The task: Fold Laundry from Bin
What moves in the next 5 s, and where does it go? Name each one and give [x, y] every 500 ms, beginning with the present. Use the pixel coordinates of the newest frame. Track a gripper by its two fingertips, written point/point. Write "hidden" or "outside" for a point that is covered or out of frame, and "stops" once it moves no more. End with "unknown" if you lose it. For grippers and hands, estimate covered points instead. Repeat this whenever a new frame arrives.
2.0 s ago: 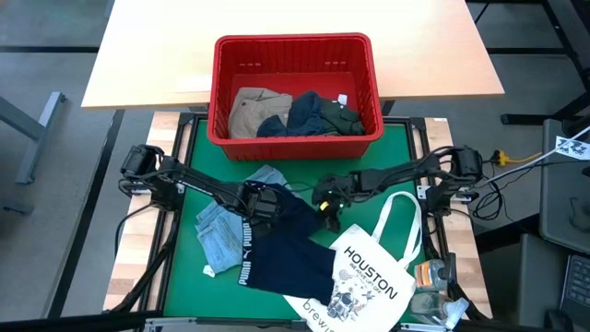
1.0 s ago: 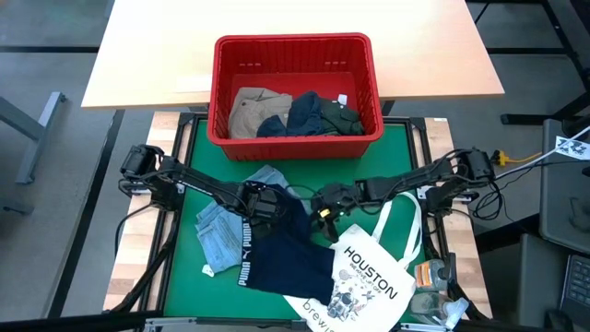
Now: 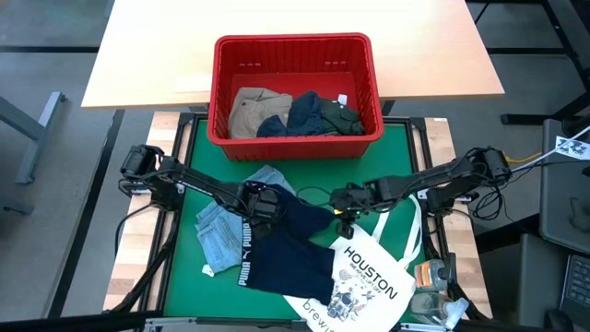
robot's left gripper: [260, 207]/[263, 214] [273, 207]/[275, 214] [263, 204]/[265, 211] [251, 203]/[254, 209] stops
robot's right gripper: [334, 215]/[335, 215] [335, 219]/[335, 219] [343, 218]/[343, 218] [348, 222]/[348, 222] [352, 235]/[352, 235] [351, 236]/[352, 234] [339, 220]/[341, 212] [320, 200]/[319, 191] [317, 206]/[316, 198] [326, 200]/[326, 200] [338, 196]/[338, 196]

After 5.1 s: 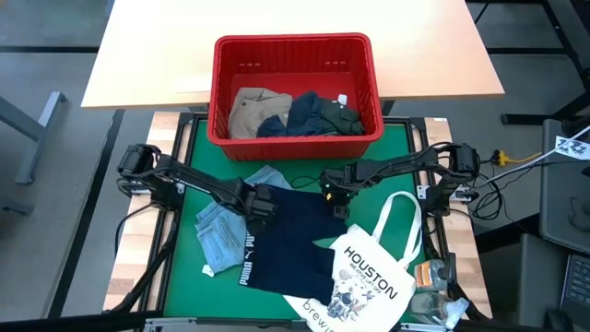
robot's left gripper: [250, 204]/[253, 210] [250, 199]/[253, 206] [253, 194]/[256, 204] [259, 187]/[263, 198] [267, 178]/[271, 188] [256, 181]/[260, 191] [254, 189]/[257, 199] [277, 170]/[281, 180] [269, 173]/[273, 183] [266, 177]/[269, 187] [266, 177]/[269, 187]

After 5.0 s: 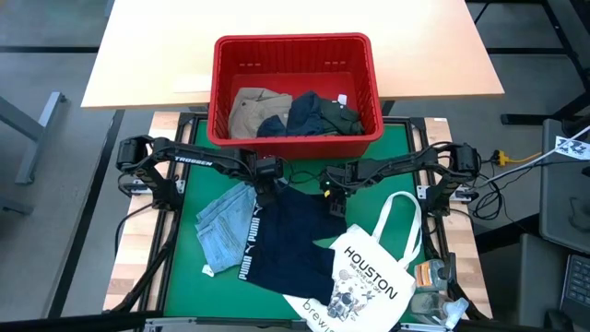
navy Puma boxer briefs: [290, 242] [290, 242] [291, 246] [291, 251] [293, 259] [292, 265] stops
robot's left gripper: [266, 177]/[269, 187] [267, 184]/[269, 188] [268, 184]/[268, 185] [266, 201]/[266, 202] [257, 242]/[257, 242] [246, 268]/[246, 268] [246, 274]/[246, 275] [246, 273]/[244, 279] [250, 275]/[246, 286] [251, 272]/[248, 281] [250, 274]/[249, 277]
robot's right gripper: [333, 200]/[335, 192] [334, 197]/[335, 196] [334, 195]/[334, 195] [337, 215]/[337, 215] [339, 262]/[339, 262] [334, 292]/[334, 292] [333, 295]/[333, 295] [334, 286]/[334, 286] [334, 286]/[334, 286] [334, 286]/[334, 286] [333, 292]/[332, 284]

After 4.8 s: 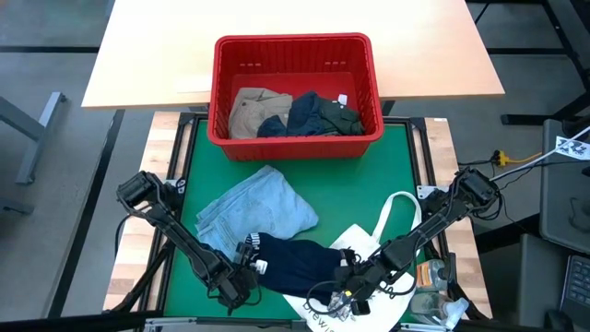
navy Puma boxer briefs: [292, 267] [292, 267] [291, 267] [290, 267] [290, 266] [286, 261] [281, 255] [273, 244] [257, 215] [245, 191] [246, 191]
robot's left gripper: [250, 274]/[249, 277] [251, 275]/[250, 278] [251, 275]/[251, 278] [252, 275]/[251, 279] [252, 275]/[251, 279] [251, 279]/[251, 279] [251, 270]/[251, 271] [228, 242]/[228, 243] [202, 213]/[202, 214] [201, 207]/[201, 208] [201, 201]/[201, 202]
robot's right gripper: [334, 287]/[334, 285] [329, 300]/[327, 286] [326, 302]/[323, 288] [324, 302]/[321, 288] [326, 292]/[326, 289] [330, 294]/[330, 293] [332, 272]/[332, 272] [309, 214]/[309, 214] [285, 154]/[285, 153] [287, 153]/[287, 153] [281, 133]/[281, 133]

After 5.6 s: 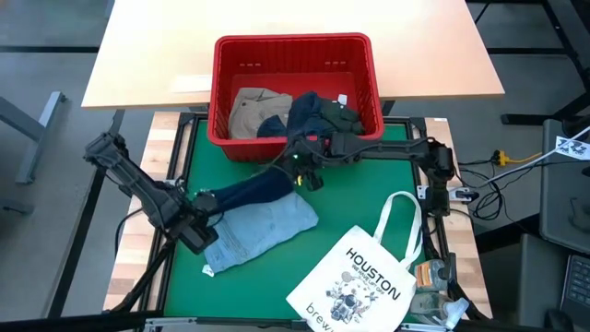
navy Puma boxer briefs: [247, 192] [251, 204] [255, 216] [255, 219] stops
robot's left gripper: [203, 216]/[204, 217] [211, 240]/[212, 240] [213, 255]/[214, 259] [216, 261]/[219, 269] [213, 265]/[217, 278] [215, 261]/[220, 276] [210, 249]/[215, 263] [208, 245]/[214, 259] [224, 224]/[233, 236] [218, 220]/[228, 230] [222, 221]/[233, 227]
robot's right gripper: [296, 159]/[296, 159] [304, 189]/[304, 189] [313, 212]/[312, 212] [311, 217]/[311, 217] [314, 221]/[308, 213] [314, 222]/[308, 212] [314, 222]/[307, 212] [314, 220]/[307, 211] [307, 216]/[301, 206] stops

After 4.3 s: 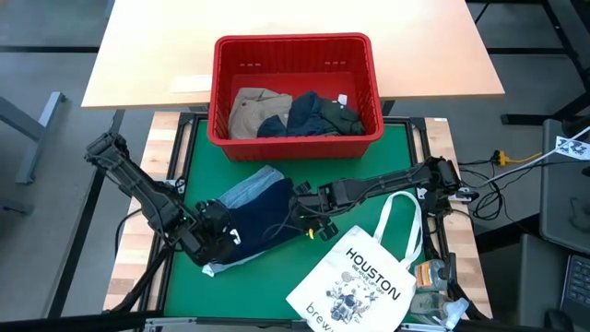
robot's left gripper: [229, 226]/[237, 237] [217, 216]/[228, 224] [224, 223]/[232, 227] [223, 231]/[223, 232] [212, 243]/[213, 244] [209, 242]/[214, 246] [212, 239]/[216, 242] [225, 225]/[228, 228] [218, 224]/[220, 226] [217, 224]/[218, 225] [243, 249]/[243, 250]
robot's right gripper: [308, 217]/[302, 206] [308, 217]/[302, 206] [308, 217]/[302, 206] [303, 219]/[297, 209] [298, 230]/[293, 220] [311, 231]/[306, 221] [305, 228]/[300, 217] [291, 204]/[288, 194] [292, 191]/[291, 181] [290, 187]/[289, 176] [297, 212]/[293, 201]

